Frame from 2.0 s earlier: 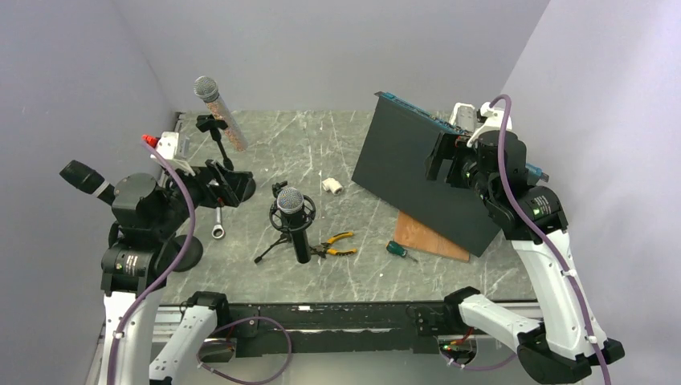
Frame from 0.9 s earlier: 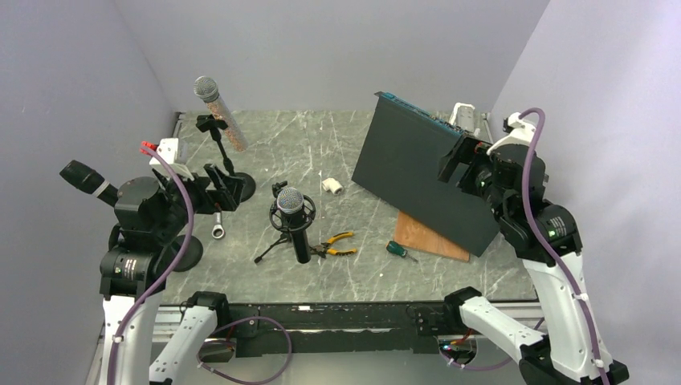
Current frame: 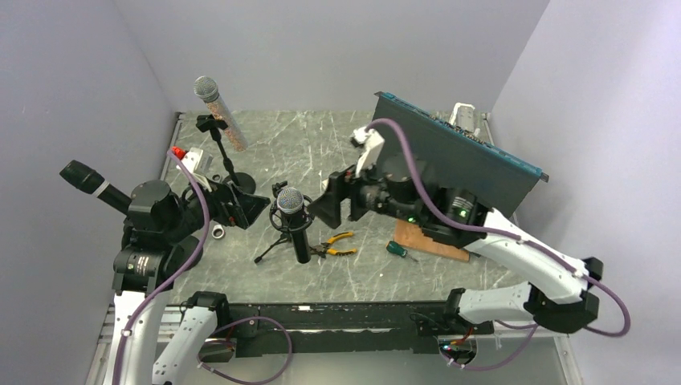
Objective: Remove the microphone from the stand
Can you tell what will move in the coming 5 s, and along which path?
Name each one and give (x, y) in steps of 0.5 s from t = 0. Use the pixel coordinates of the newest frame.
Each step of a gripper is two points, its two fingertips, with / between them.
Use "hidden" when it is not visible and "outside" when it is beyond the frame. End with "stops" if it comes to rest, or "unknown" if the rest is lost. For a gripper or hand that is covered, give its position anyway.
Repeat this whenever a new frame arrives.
black microphone with silver head: (296, 224) (296, 224) (296, 224) (296, 224) (286, 200) (293, 161) (353, 128) (403, 180) (386, 225) (379, 236) (374, 241)
robot's right gripper: (309, 204)/(333, 189) (278, 209)/(303, 192) (281, 207)/(307, 190) (281, 207)/(301, 194) (265, 180)/(286, 166) (272, 146)/(296, 130) (354, 103)/(383, 93) (410, 151)/(434, 148) (378, 204)/(395, 200) (368, 209)/(384, 206) (360, 213)/(376, 210)

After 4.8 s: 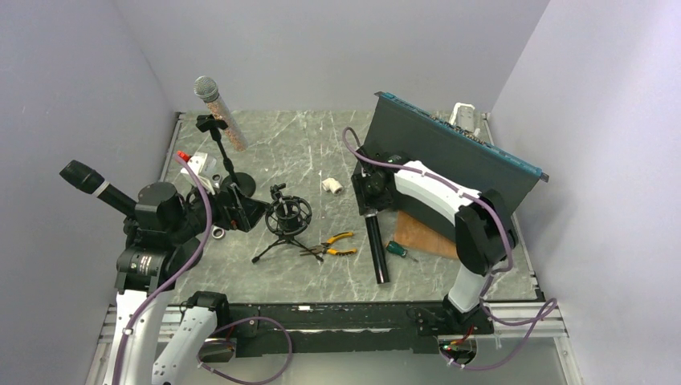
robot's left gripper: (243, 197)/(269, 204) (244, 197)/(269, 204) (244, 198)/(269, 204) (252, 197)/(274, 204) (254, 199)/(276, 207) (254, 201)/(275, 209) (254, 201)/(275, 209) (253, 202)/(275, 210) (251, 206)/(273, 215) stops
robot's right gripper: (363, 213)/(378, 210) (359, 212)/(374, 210) (355, 211)/(379, 207) (328, 198)/(351, 196) (295, 216)/(305, 218) (288, 216)/(292, 218) (286, 217)/(289, 218) (287, 217)/(288, 217) (288, 216)/(288, 213) (285, 214)/(285, 209) (288, 208)/(302, 197)

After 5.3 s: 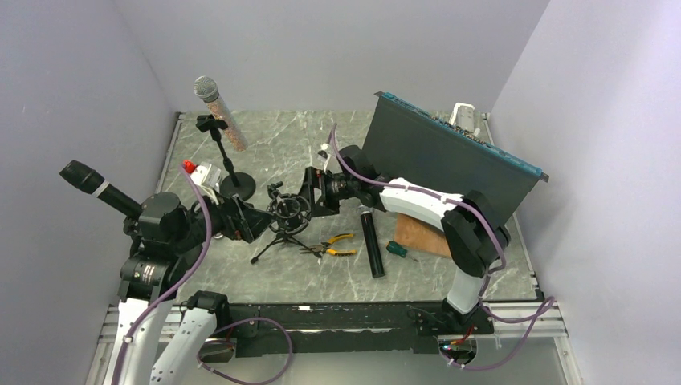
robot's left gripper: (253, 206)/(276, 214) (253, 206)/(275, 214) (252, 206)/(275, 214) (252, 207)/(275, 215) (252, 209)/(274, 217) (251, 211)/(274, 219) (246, 210)/(270, 218) (243, 193)/(267, 195) (246, 185)/(270, 181) stops
robot's right gripper: (290, 211)/(307, 215) (283, 206)/(293, 216) (281, 208)/(286, 214) (281, 212)/(284, 215) (281, 213)/(282, 214) (282, 213)/(282, 212) (284, 210)/(284, 210) (296, 204)/(302, 200) (305, 219)/(316, 216) (305, 220)/(316, 218) (286, 204)/(294, 211)

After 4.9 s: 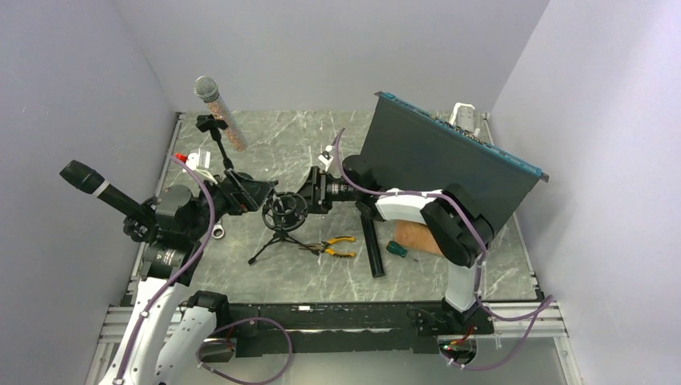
robot's right gripper: (287, 204)/(296, 210) (278, 209)/(282, 215) (280, 214)/(280, 215) (279, 214)/(279, 213) (279, 213)/(279, 210) (292, 204)/(299, 191) (288, 203)/(299, 202) (278, 207)/(285, 212) (276, 213)/(280, 216) stops

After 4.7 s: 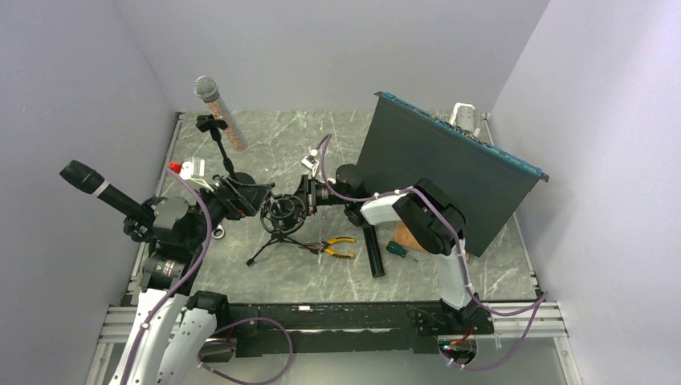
black tripod stand with shock mount: (282, 222) (281, 223) (278, 229) (272, 238) (272, 237) (271, 237) (268, 234) (263, 199) (278, 150) (285, 140) (283, 138)
robot's left gripper: (248, 189)/(269, 187) (247, 189)/(268, 187) (248, 196)/(270, 194) (249, 222)/(273, 217) (240, 214)/(266, 210) (224, 207)/(253, 207) (225, 211)/(254, 211) (225, 211)/(254, 211) (209, 209)/(241, 208) (192, 195)/(225, 188) (177, 123)/(216, 113)
robot's right gripper: (276, 214)/(277, 215) (277, 216)/(277, 212) (281, 217)/(280, 212) (289, 216)/(292, 196) (305, 220)/(325, 202) (300, 246)/(316, 232) (289, 246)/(295, 240) (276, 235)/(278, 233) (301, 181)/(304, 180) (295, 163)/(304, 161) (301, 179)/(327, 172)

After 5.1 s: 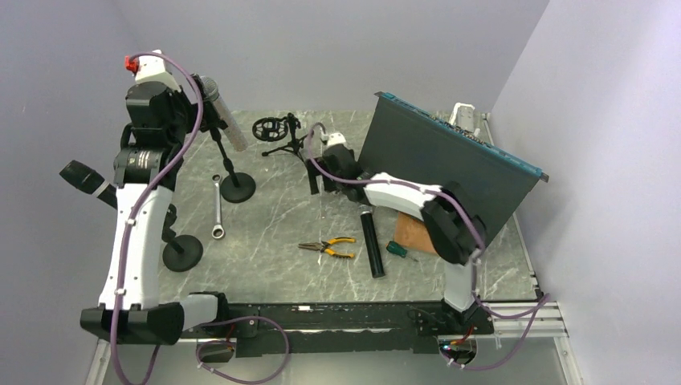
glittery pink microphone: (220, 113) (221, 114) (233, 129) (268, 158) (276, 163) (263, 162) hidden hidden (273, 156) (269, 160) (267, 162)
black round-base microphone stand: (229, 166) (229, 166) (239, 180) (260, 199) (267, 207) (264, 210) (264, 210) (264, 210) (268, 212) stops
robot's left gripper: (172, 112)/(210, 101) (197, 100)/(227, 95) (218, 107)/(233, 106) (260, 143)/(275, 142) (262, 152)/(284, 147) (227, 154)/(265, 153) (159, 187)/(195, 189) (183, 208)/(219, 212) (207, 213)/(240, 219) (238, 189)/(272, 203) (243, 177)/(275, 190)
robot's right gripper: (311, 184)/(339, 177) (331, 203)/(360, 196) (340, 200)/(370, 193) (329, 195)/(358, 187) (313, 198)/(344, 183) (284, 183)/(316, 164) (239, 170)/(276, 148) (248, 157)/(267, 146) (259, 153)/(270, 143) (256, 160)/(264, 148) (255, 163)/(263, 150)

